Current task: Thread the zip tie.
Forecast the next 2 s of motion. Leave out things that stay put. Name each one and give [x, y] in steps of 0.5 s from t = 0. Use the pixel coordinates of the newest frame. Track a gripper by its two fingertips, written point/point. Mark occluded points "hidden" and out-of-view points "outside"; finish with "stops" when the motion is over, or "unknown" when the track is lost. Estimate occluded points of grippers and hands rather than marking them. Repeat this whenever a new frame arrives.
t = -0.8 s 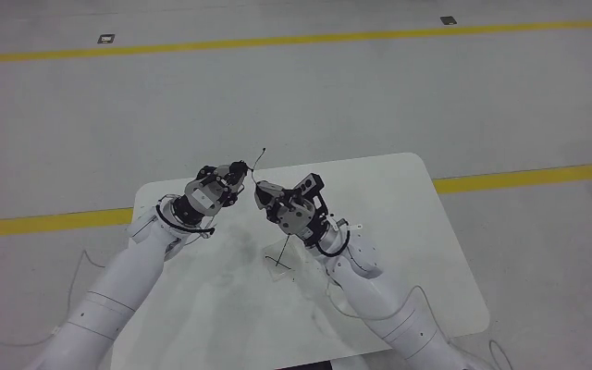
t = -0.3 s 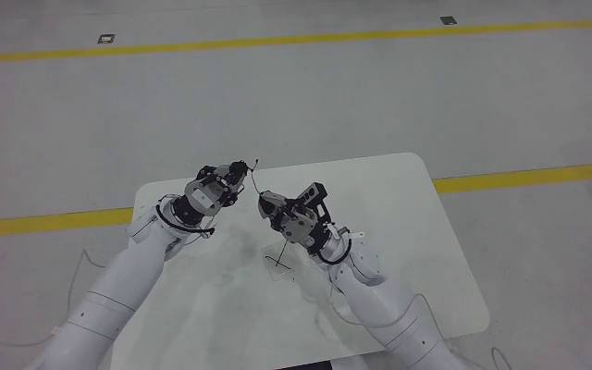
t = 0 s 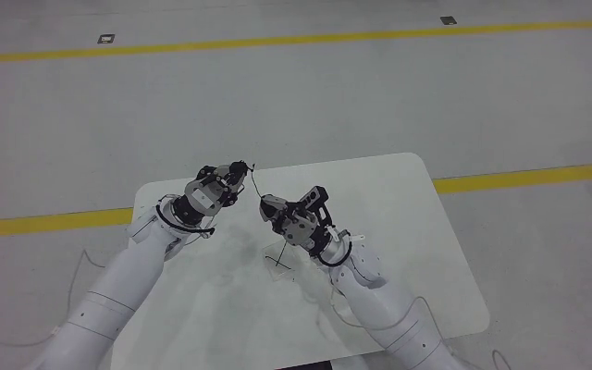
right gripper: [261, 199]/[264, 196] [262, 203]/[264, 199] [276, 208]/[300, 187] [285, 212]/[323, 180] [335, 204]/[386, 184]

